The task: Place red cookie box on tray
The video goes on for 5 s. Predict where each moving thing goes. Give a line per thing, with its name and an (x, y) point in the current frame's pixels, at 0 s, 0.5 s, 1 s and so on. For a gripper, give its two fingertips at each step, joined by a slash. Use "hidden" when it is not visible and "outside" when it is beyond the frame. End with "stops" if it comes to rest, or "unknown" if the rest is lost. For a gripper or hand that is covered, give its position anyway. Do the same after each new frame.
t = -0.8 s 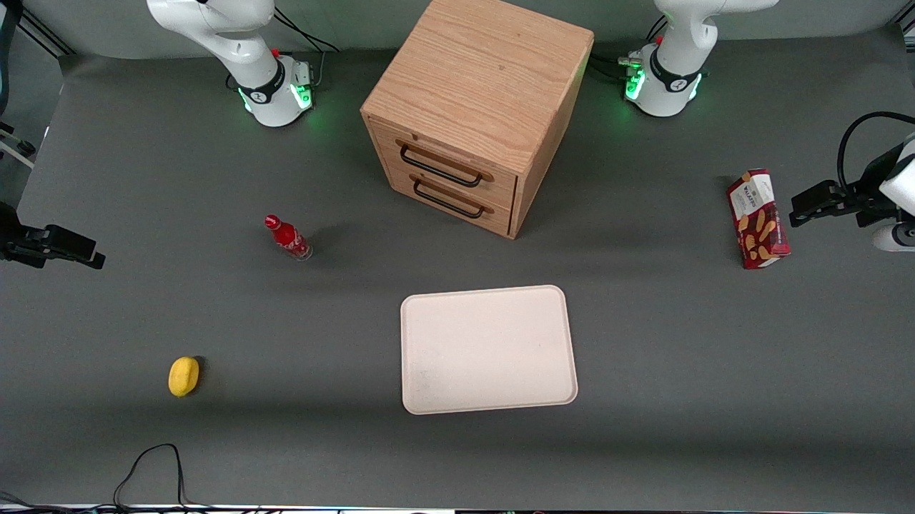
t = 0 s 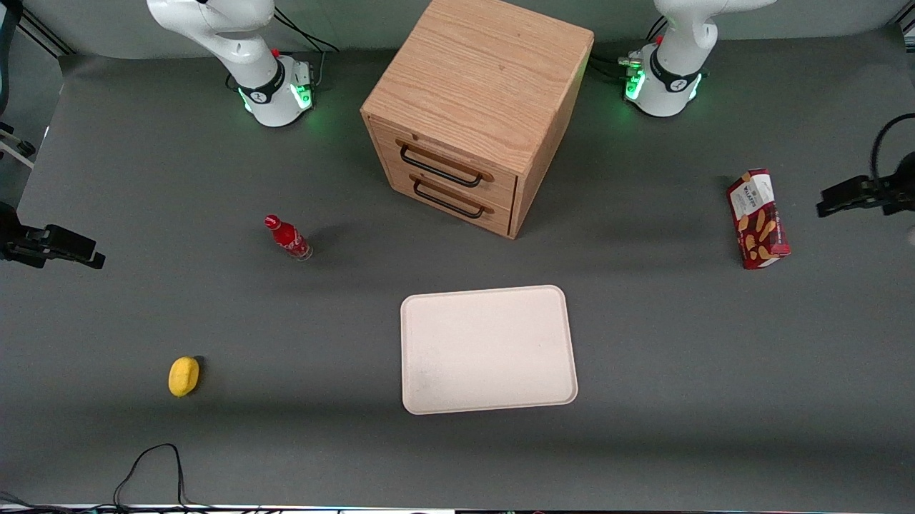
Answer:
red cookie box: (758, 218) (758, 218) (758, 218) (758, 218) (758, 218) (758, 218) (759, 220) (823, 194) (892, 164) (867, 199) (759, 236)
gripper: (820, 211)/(880, 209) (865, 160)/outside (818, 151)/(869, 149) (774, 196)/(817, 196) (755, 216)/(795, 216) (752, 219)/(783, 219) (765, 220)/(767, 220) (805, 214)/(806, 214) outside (875, 209)/(877, 209) (713, 268)/(714, 268)

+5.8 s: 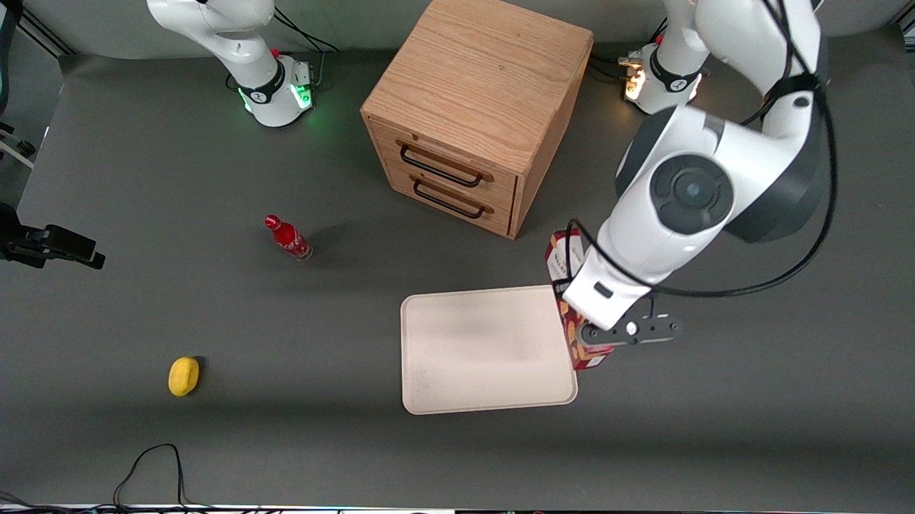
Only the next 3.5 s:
red cookie box: (580, 298) (560, 327) (553, 336) stops
gripper: (583, 302)/(584, 302) (561, 338)/(562, 338) (557, 341)/(558, 341) (552, 345)/(558, 345) (546, 335)/(586, 331) (599, 277)/(654, 271) (683, 251)/(740, 248) (749, 251)/(808, 248)

